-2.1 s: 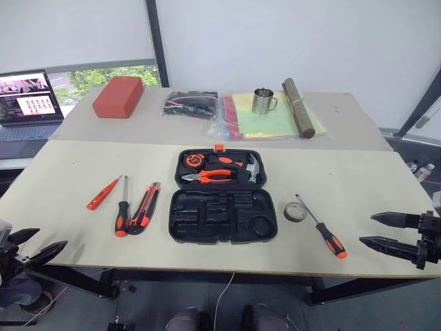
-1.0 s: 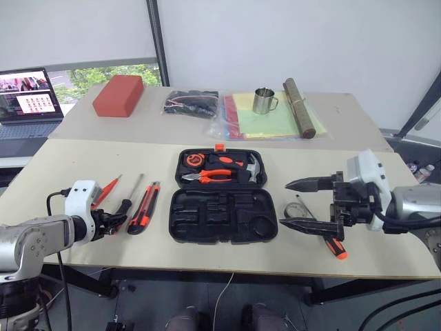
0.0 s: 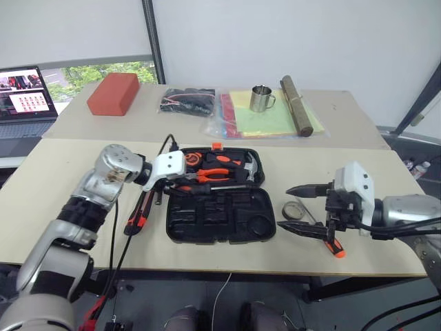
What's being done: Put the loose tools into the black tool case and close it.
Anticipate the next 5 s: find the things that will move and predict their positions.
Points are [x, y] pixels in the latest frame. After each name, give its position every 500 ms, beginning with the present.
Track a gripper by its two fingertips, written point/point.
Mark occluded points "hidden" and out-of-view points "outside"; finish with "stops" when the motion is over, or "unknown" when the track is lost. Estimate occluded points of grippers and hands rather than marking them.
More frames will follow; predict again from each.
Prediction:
black and orange screwdriver: [205, 189] [210, 195] [210, 200] [210, 196] [210, 191] [211, 194] [211, 193] [212, 192] stops
left gripper: [191, 183]/[191, 194] [200, 189]/[198, 197] [208, 190]/[205, 194] [209, 193]/[206, 198] [209, 193]/[206, 197] [209, 194]/[204, 199] [208, 194]/[204, 199] [212, 190]/[208, 195] [216, 187]/[212, 191] [217, 188]/[213, 192] [217, 180]/[214, 197]
right gripper: [285, 192]/[276, 223] [286, 191]/[273, 220] [285, 190]/[271, 219] [285, 189]/[271, 218] [285, 188]/[269, 216] [284, 187]/[269, 214] [285, 185]/[269, 212] [285, 184]/[268, 211] [285, 184]/[268, 210] [285, 183]/[268, 209] [320, 204]/[297, 221]

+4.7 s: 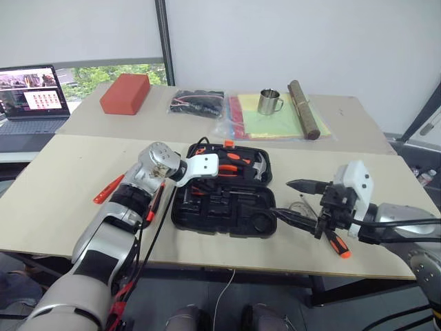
black and orange screwdriver: [325, 232] [325, 232] [329, 223] [278, 204] [236, 197] [232, 200] [232, 200] [230, 201] [235, 201] stops
orange voltage tester pen: [103, 194] hidden [103, 194] [103, 194] [103, 194] [103, 194] [103, 194] [103, 194] [103, 194] [128, 197] [160, 200]
left gripper: [216, 190]/[212, 194] [217, 173]/[215, 198] [206, 178]/[204, 204] [192, 183]/[189, 213] [186, 184]/[183, 214] [188, 182]/[187, 211] [189, 181]/[188, 210] [156, 185]/[168, 211] [85, 194]/[107, 208] [105, 196]/[122, 207] [149, 197]/[156, 206]
right gripper: [286, 183]/[269, 209] [342, 218]/[316, 228] [342, 224]/[326, 230] [289, 205]/[284, 214] [245, 187]/[245, 204] [234, 187]/[233, 199] [226, 191]/[225, 196] [223, 184]/[222, 193] [234, 185]/[228, 212] [245, 188]/[236, 218] [257, 192]/[245, 221]

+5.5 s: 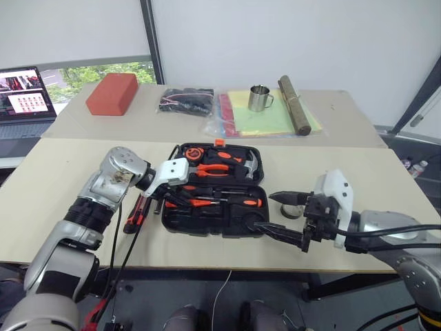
orange and black utility knife: [144, 208] [144, 208] [144, 208] [144, 208] [144, 208] [144, 208] [144, 208] [139, 199] [169, 203] [201, 215] [207, 219]
left gripper: [193, 198]/[191, 206] [201, 195]/[198, 209] [203, 191]/[199, 204] [200, 193]/[197, 197] [196, 194]/[192, 198] [139, 207]/[149, 216] [121, 206]/[142, 217] [133, 195]/[147, 203] [163, 198]/[166, 212] [196, 207]/[190, 225] [204, 210]/[197, 223]
right gripper: [268, 197]/[254, 224] [271, 196]/[254, 222] [271, 196]/[254, 221] [271, 195]/[254, 219] [273, 190]/[255, 212] [262, 191]/[251, 218] [253, 195]/[246, 224] [254, 197]/[245, 226] [260, 200]/[248, 229] [265, 201]/[251, 229] [267, 201]/[252, 229]

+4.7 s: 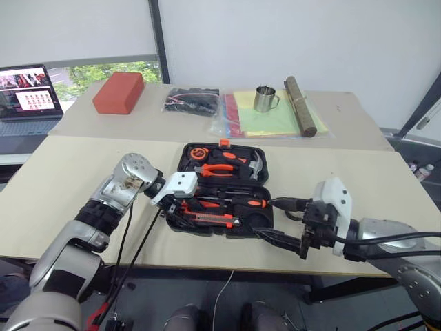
roll of black tape: [295, 212] [295, 212] [295, 212] [295, 212] [295, 212] [295, 212] [300, 214] [265, 216] [252, 221] [245, 219] [246, 219]
left gripper: [204, 210]/[196, 227] [204, 210]/[198, 221] [204, 210]/[201, 214] [210, 197]/[208, 213] [213, 185]/[209, 214] [219, 192]/[209, 221] [217, 192]/[209, 220] [210, 193]/[205, 224] [198, 186]/[194, 217] [199, 185]/[199, 213] [201, 187]/[197, 217]
right gripper: [267, 201]/[252, 229] [267, 201]/[252, 229] [267, 201]/[252, 228] [289, 210]/[272, 234] [371, 245]/[346, 260] [307, 205]/[287, 223] [298, 214]/[285, 220] [257, 219]/[252, 224] [260, 214]/[256, 227] [256, 214]/[252, 228] [245, 218]/[245, 230]

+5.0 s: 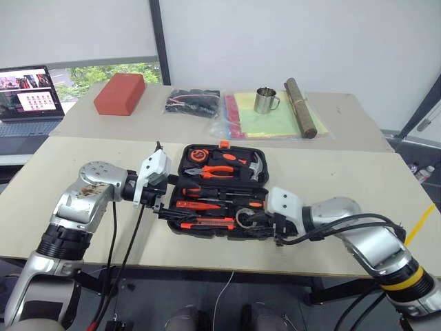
black and orange screwdriver: [214, 191] [214, 191] [214, 191] [214, 191] [214, 191] [214, 192] [216, 218] [216, 218] [216, 220] [218, 212] [225, 189]
black and orange screwdriver: [236, 201] [236, 201] [236, 201] [236, 201] [236, 201] [239, 201] [245, 229] [245, 229] [245, 231] [247, 221] [250, 197]
orange voltage tester pen: [197, 203] [197, 203] [197, 203] [197, 203] [197, 203] [201, 205] [203, 234] [203, 234] [203, 237] [204, 225] [213, 203]
orange and black utility knife: [206, 223] [206, 223] [205, 221] [205, 221] [205, 221] [210, 222] [213, 255] [213, 255] [214, 259] [216, 242] [223, 219]
roll of black tape: [246, 219] [263, 226] [259, 213] [256, 221] [255, 223] [261, 221] [270, 256] [270, 256] [271, 259] [274, 241] [275, 218]
black tool case: [222, 193] [222, 193] [219, 192] [219, 192] [219, 192] [223, 192] [227, 219] [227, 219] [228, 221] [229, 205] [238, 177]
left gripper: [201, 187]/[197, 217] [204, 188]/[202, 217] [204, 187]/[202, 215] [204, 187]/[202, 215] [169, 181]/[176, 198] [172, 201]/[172, 205] [171, 228]/[170, 232] [152, 189]/[162, 199] [190, 181]/[189, 185] [183, 171]/[182, 175] [190, 146]/[189, 150]
right gripper: [245, 218]/[245, 230] [262, 231]/[256, 237] [256, 217]/[253, 222] [254, 225]/[249, 234] [280, 195]/[274, 202] [274, 199]/[274, 203] [285, 234]/[285, 239] [310, 199]/[297, 210] [266, 186]/[266, 190] [273, 176]/[274, 180] [285, 152]/[285, 157]

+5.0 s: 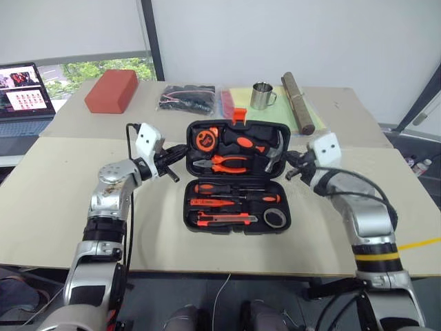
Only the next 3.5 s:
black and orange screwdriver: [225, 189] [220, 199] hidden hidden hidden hidden hidden hidden
black and orange screwdriver: [250, 197] [248, 208] hidden hidden hidden hidden hidden hidden
orange and black utility knife: [223, 219] [214, 225] hidden hidden hidden hidden hidden hidden
roll of black tape: [275, 218] [267, 232] hidden hidden hidden hidden hidden hidden
black tool case: [238, 177] [233, 208] [245, 212] [246, 213] [247, 214] [244, 212] [241, 211] [238, 209]
left gripper: [190, 146]/[189, 150] [158, 189]/[167, 197] [173, 162]/[177, 168] [200, 174]/[203, 180] [227, 187]/[228, 192] [238, 203]/[238, 206] [242, 203]/[242, 206] [246, 202]/[245, 205]
right gripper: [285, 152]/[285, 157] [311, 190]/[298, 198] [281, 257]/[279, 260] [280, 240]/[278, 242] [279, 222]/[278, 225] [275, 222]/[274, 225] [272, 224]/[271, 227] [270, 226]/[269, 228]

